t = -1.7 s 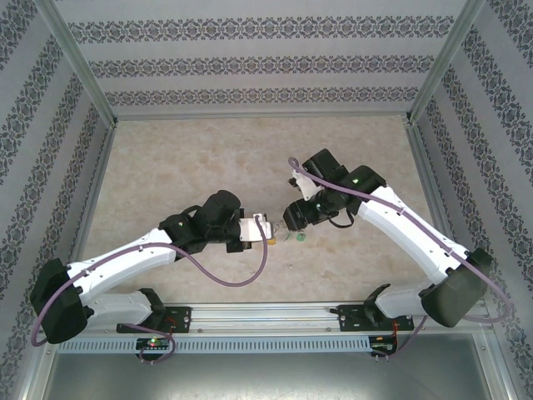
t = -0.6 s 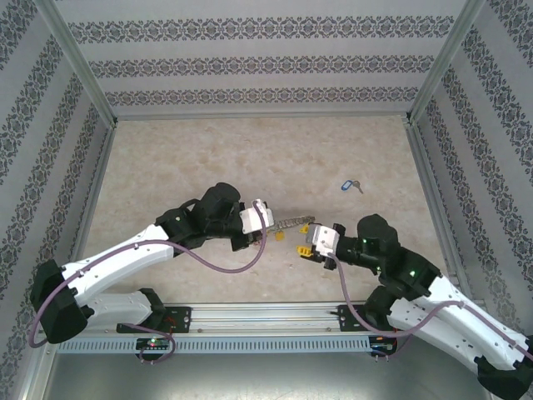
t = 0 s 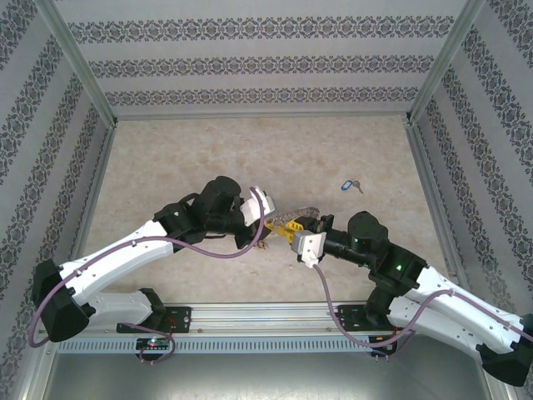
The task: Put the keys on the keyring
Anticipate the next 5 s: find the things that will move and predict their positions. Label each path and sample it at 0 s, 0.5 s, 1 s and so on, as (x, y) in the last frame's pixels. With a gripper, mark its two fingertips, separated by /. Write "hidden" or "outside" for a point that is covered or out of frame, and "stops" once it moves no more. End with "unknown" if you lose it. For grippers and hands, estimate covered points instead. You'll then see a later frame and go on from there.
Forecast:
large metal keyring with tagged keys: (288, 220) (289, 216) (289, 213) (287, 212) (287, 212) (287, 212) stops
robot's left gripper: (272, 226)/(273, 229) (274, 224)/(275, 227) (273, 221)/(275, 224) (274, 222)/(275, 224) (272, 221)/(273, 224) (272, 221)/(274, 223) (272, 220)/(273, 223) (271, 218)/(273, 221) (271, 221)/(273, 223) (271, 217)/(272, 219) (270, 214)/(271, 216)
robot's right gripper: (285, 231)/(286, 225) (285, 220)/(287, 215) (284, 215)/(286, 210) (282, 216)/(285, 209) (283, 211)/(283, 211) (289, 213)/(289, 213) (286, 229)/(289, 221) (280, 223)/(284, 215) (278, 224)/(283, 216) (277, 219)/(282, 211) (277, 213)/(281, 207)

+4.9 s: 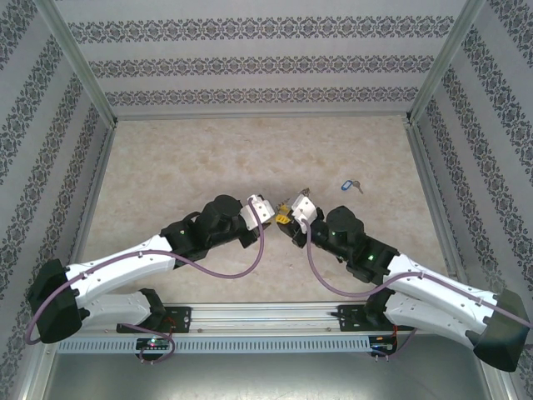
large metal keyring with tagged keys: (286, 208) (288, 206) (289, 204) (290, 205) (291, 206) (290, 210) (287, 219) (286, 231) (288, 237) (290, 241) (291, 244)
robot's left gripper: (269, 215)/(271, 217) (272, 210)/(274, 213) (275, 213)/(276, 216) (273, 213)/(275, 216) (274, 215)/(276, 217) (274, 216)/(275, 218) (269, 221)/(269, 224) (268, 228)/(268, 231) (271, 232)/(270, 235) (271, 236)/(270, 239) (271, 239)/(270, 242)
robot's right gripper: (277, 214)/(281, 208) (277, 207)/(283, 202) (279, 205)/(283, 202) (281, 203)/(281, 203) (295, 207)/(295, 207) (307, 208)/(308, 207) (301, 220)/(308, 209) (298, 217)/(301, 202) (287, 232)/(287, 224) (286, 242)/(285, 237) (284, 242)/(284, 236)

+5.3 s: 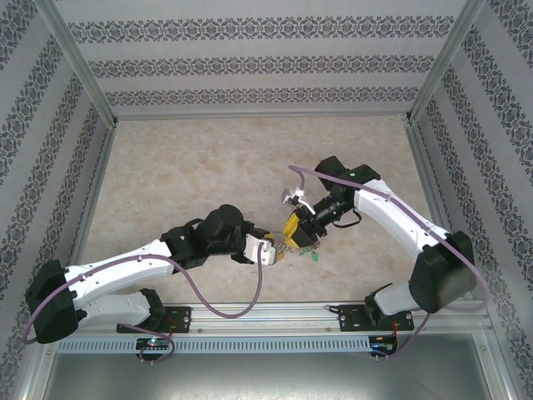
large metal keyring with tagged keys: (291, 246) (286, 227) (286, 229) (286, 226) (286, 224) (286, 228) (286, 225) stops
robot's left gripper: (272, 239)/(271, 242) (267, 226)/(267, 229) (268, 229)/(269, 232) (267, 219)/(268, 238) (278, 209)/(279, 227) (279, 216)/(279, 230) (282, 221)/(283, 229) (280, 221)/(282, 230) (280, 213)/(282, 223) (277, 217)/(280, 226) (277, 218)/(280, 227)
robot's right gripper: (286, 243)/(285, 235) (295, 243)/(294, 223) (290, 228)/(290, 218) (292, 225)/(292, 224) (294, 227)/(294, 225) (297, 230)/(297, 228) (295, 227)/(295, 225) stops

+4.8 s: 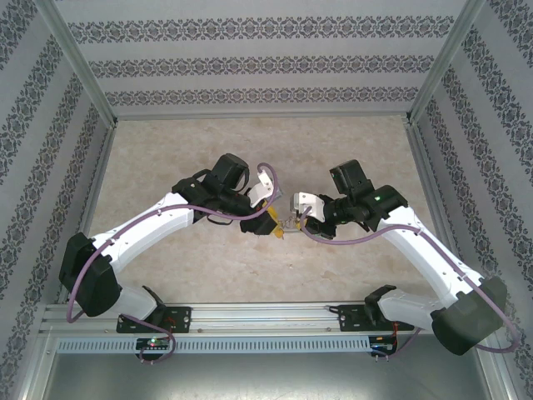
robot's left gripper: (276, 218)/(279, 227) (278, 218)/(281, 227) (280, 213)/(284, 224) (285, 213)/(287, 227) (284, 208)/(286, 225) (283, 217)/(282, 234) (284, 205)/(284, 218) (283, 203)/(283, 215) (284, 205)/(285, 209) (285, 205)/(285, 205) (286, 209)/(286, 210)
robot's right gripper: (297, 226)/(297, 224) (296, 225)/(296, 223) (293, 226)/(293, 224) (292, 223)/(292, 222) (290, 223)/(290, 222) (290, 218)/(291, 217) (290, 215)/(290, 213) (288, 212)/(289, 211) (287, 213)/(288, 211) (288, 213)/(288, 212) (293, 222)/(294, 218)

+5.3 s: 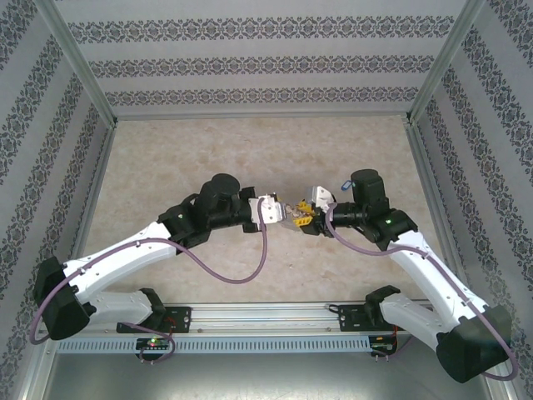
large metal keyring with tagged keys: (291, 215) (290, 220) (288, 224) (282, 224) (279, 220) (282, 219) (287, 218) (285, 214) (288, 213) (287, 213) (283, 211)
robot's left gripper: (282, 205)/(282, 205) (280, 208)/(280, 208) (281, 210)/(281, 210) (282, 210)/(282, 210) (283, 206)/(283, 206) (283, 204)/(283, 204) (283, 201)/(283, 201) (279, 192)/(281, 202) (284, 196)/(284, 204) stops
robot's right gripper: (293, 222)/(294, 212) (303, 233)/(305, 214) (306, 230)/(306, 206) (296, 212)/(296, 197) (288, 215)/(288, 206) (287, 207)/(287, 202) (286, 204)/(286, 204) (289, 201)/(289, 201) (289, 200)/(289, 200) (288, 200)/(288, 200) (286, 207)/(288, 194)

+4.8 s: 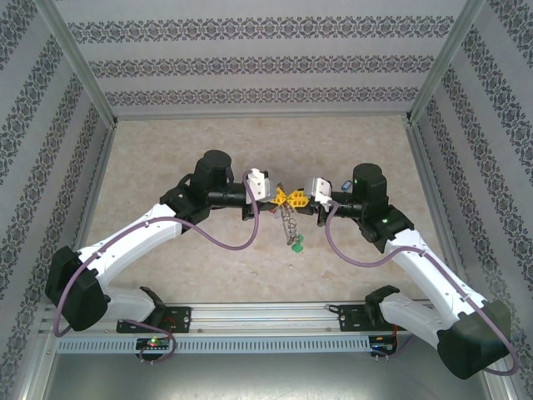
large metal keyring with tagged keys: (286, 214) (278, 208) (272, 199) (269, 195) (268, 193) (267, 192) (261, 193) (252, 194) stops
key with blue tag: (352, 186) (352, 186) (352, 186) (352, 186) (351, 185) (349, 185) (341, 199) (336, 204) stops
robot's left gripper: (286, 199)/(286, 200) (279, 196)/(279, 196) (273, 182)/(273, 182) (260, 176)/(260, 176) (255, 179)/(255, 179) (253, 177)/(253, 177) (251, 177)/(251, 177) (249, 179)/(249, 180) stops
robot's right gripper: (287, 201)/(287, 200) (290, 211)/(293, 195) (340, 167)/(356, 165) (353, 178)/(362, 182) (346, 183)/(358, 188) (344, 181)/(351, 184) (341, 195)/(344, 197) (336, 199)/(345, 201) (329, 200)/(337, 200) (333, 200)/(340, 201) (335, 201)/(339, 201)

